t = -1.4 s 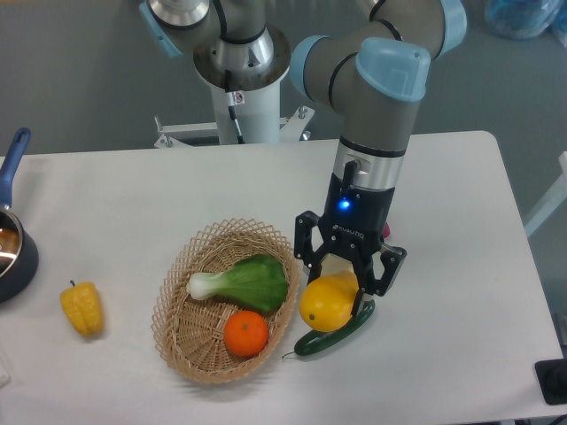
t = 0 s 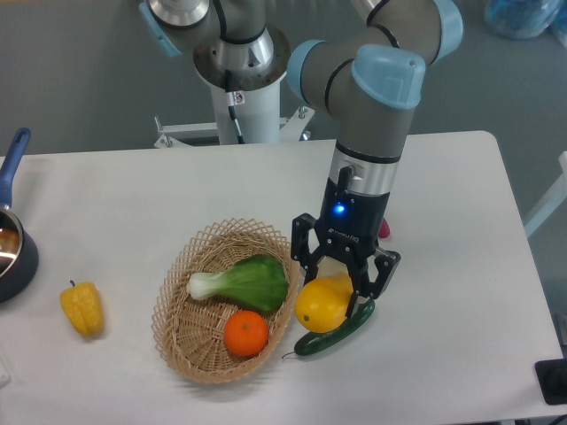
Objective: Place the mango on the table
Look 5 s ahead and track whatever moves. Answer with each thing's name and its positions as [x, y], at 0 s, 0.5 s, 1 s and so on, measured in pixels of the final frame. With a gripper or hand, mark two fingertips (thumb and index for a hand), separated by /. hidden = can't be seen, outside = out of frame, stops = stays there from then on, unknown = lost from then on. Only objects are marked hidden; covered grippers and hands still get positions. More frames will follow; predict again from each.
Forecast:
yellow mango: [325, 303] [341, 298] [385, 291] [416, 275] [433, 268] [431, 269] [423, 273] stops
yellow bell pepper: [82, 308] [82, 308] [82, 308] [82, 308] [82, 308] [82, 308] [82, 308] [101, 315] [133, 335] [140, 344] [140, 344]
human hand: outside outside outside outside outside outside [99, 328]/[70, 316] [120, 337]/[101, 320] [155, 362]/[147, 338] outside outside
gripper: [344, 312]/[313, 297] [356, 305]/[331, 288] [408, 304]/[384, 288] [438, 280]/[416, 264] [451, 273]/[429, 258] [444, 275]/[423, 260] [437, 279]/[416, 264] [435, 285]/[410, 266] [448, 286]/[410, 258] [490, 264]/[444, 238] [522, 214]/[481, 186]

